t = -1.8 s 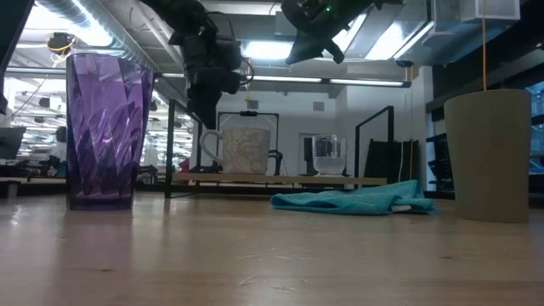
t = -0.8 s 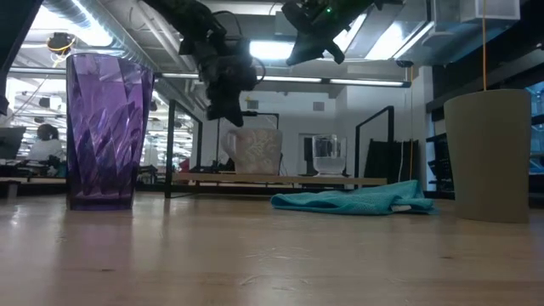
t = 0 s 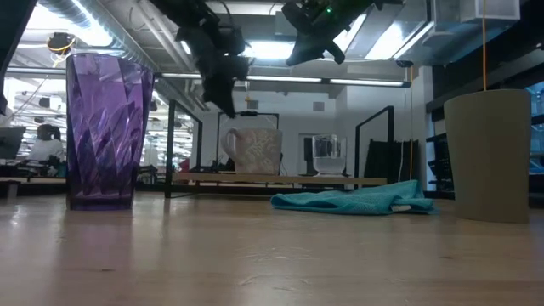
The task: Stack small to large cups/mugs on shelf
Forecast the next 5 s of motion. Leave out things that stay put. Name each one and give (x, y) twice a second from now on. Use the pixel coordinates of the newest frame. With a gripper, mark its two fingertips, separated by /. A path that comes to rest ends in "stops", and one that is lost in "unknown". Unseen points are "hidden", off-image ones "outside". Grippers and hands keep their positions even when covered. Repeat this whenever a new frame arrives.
patterned ceramic mug: (254, 151) (254, 151) (254, 151) (261, 150) (265, 151) (269, 151) (268, 151) (268, 151) (266, 151) (262, 152) (262, 152)
robot's left gripper: (234, 117)/(234, 117) (223, 140)/(223, 140) (232, 138)/(232, 138) (242, 134)/(242, 134) (254, 129)/(254, 129) (254, 129)/(254, 129) (247, 130)/(247, 130) (248, 131)/(248, 131) (256, 134)/(256, 134) (255, 137)/(255, 137) (235, 139)/(235, 139)
robot's right gripper: (288, 64)/(288, 65) (291, 66)/(292, 66) (291, 66)/(292, 66) (291, 66)/(292, 66) (291, 67)/(292, 67) (291, 67)/(292, 67) (293, 69)/(294, 69) (296, 72)/(297, 72) stops

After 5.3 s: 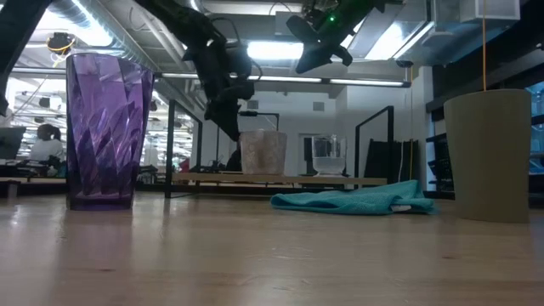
patterned ceramic mug: (263, 152) (266, 152) (266, 152) (268, 152) (275, 151) (275, 151) (275, 151) (280, 150) (286, 150) (292, 150) (299, 150)
robot's left gripper: (237, 140)/(237, 140) (244, 153)/(244, 153) (251, 147)/(251, 147) (258, 144)/(258, 144) (263, 144)/(263, 144) (260, 146)/(260, 146) (246, 152)/(246, 152) (254, 149)/(254, 149) (260, 146)/(260, 146) (268, 142)/(268, 142) (270, 140)/(270, 140)

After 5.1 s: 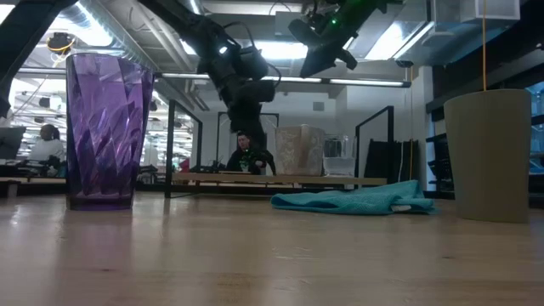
robot's left gripper: (265, 144)/(265, 144) (248, 150)/(248, 150) (251, 138)/(251, 138) (239, 89)/(239, 89) (222, 85)/(222, 85) stops
robot's right gripper: (301, 77)/(301, 78) (299, 80)/(300, 80) (273, 45)/(274, 46) (267, 34)/(267, 35) (288, 77)/(288, 78) (284, 112)/(286, 114) (280, 122)/(282, 123) (280, 127)/(282, 128) (276, 131)/(278, 132) (273, 128)/(275, 130) (271, 126)/(273, 127)

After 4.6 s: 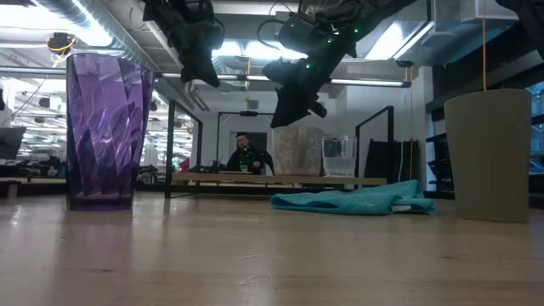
robot's left gripper: (218, 86)/(218, 86) (218, 86)/(218, 86) (218, 87)/(218, 87) (215, 89)/(215, 89) (215, 89)/(215, 89) (215, 89)/(215, 89) (215, 89)/(215, 89) (215, 89)/(215, 89) (216, 89)/(216, 89) (224, 102)/(224, 102) (227, 106)/(227, 106)
robot's right gripper: (273, 129)/(276, 130) (273, 128)/(275, 129) (287, 126)/(289, 127) (285, 129)/(287, 131) (278, 136)/(280, 138) (277, 135)/(279, 136) (280, 136)/(282, 137) (274, 133)/(276, 135) (272, 115)/(274, 117) (274, 106)/(276, 108) (280, 110)/(282, 112)

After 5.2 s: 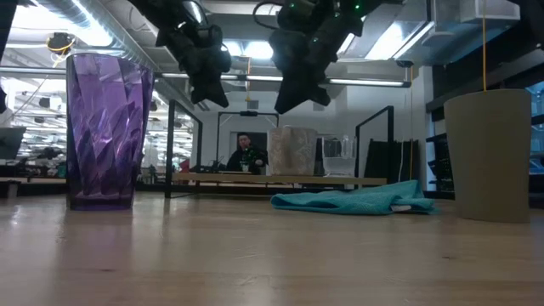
robot's left gripper: (227, 106)/(227, 106) (227, 106)/(227, 106) (227, 106)/(227, 106) (227, 106)/(227, 106) (227, 106)/(227, 106) (227, 106)/(227, 106) (230, 105)/(230, 105) (234, 104)/(234, 104) (233, 74)/(233, 74) (228, 66)/(228, 66) (227, 67)/(227, 67)
robot's right gripper: (278, 111)/(280, 113) (280, 120)/(282, 122) (280, 120)/(282, 122) (280, 121)/(283, 123) (276, 124)/(278, 126) (279, 126)/(281, 128) (256, 104)/(258, 106) (306, 63)/(307, 64) (371, 58)/(374, 59) (480, 57)/(491, 58) (497, 85)/(525, 87)

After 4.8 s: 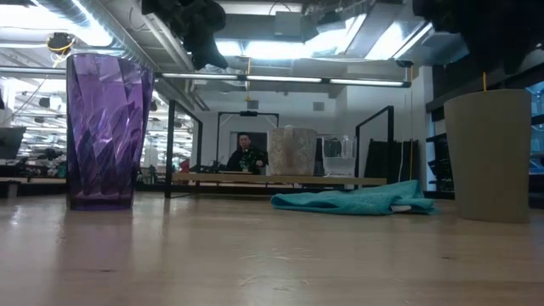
tall beige cup: (489, 156) (489, 156) (482, 156) (445, 133) (351, 112) (271, 100) (253, 121) stops
robot's left gripper: (227, 67)/(227, 67) (227, 67)/(227, 67) (227, 67)/(227, 67) (222, 73)/(222, 73) (214, 62)/(214, 62) (201, 57)/(201, 57) (200, 59)/(200, 59) (199, 60)/(199, 60) (213, 58)/(213, 58) (217, 99)/(217, 99) (223, 121)/(223, 121)
robot's right gripper: (489, 72)/(514, 73) (512, 110)/(542, 110) (502, 123)/(516, 123) (467, 108)/(468, 108) (349, 71)/(350, 71) (281, 84)/(281, 85) (260, 102)/(260, 102) (264, 105)/(266, 105) stops

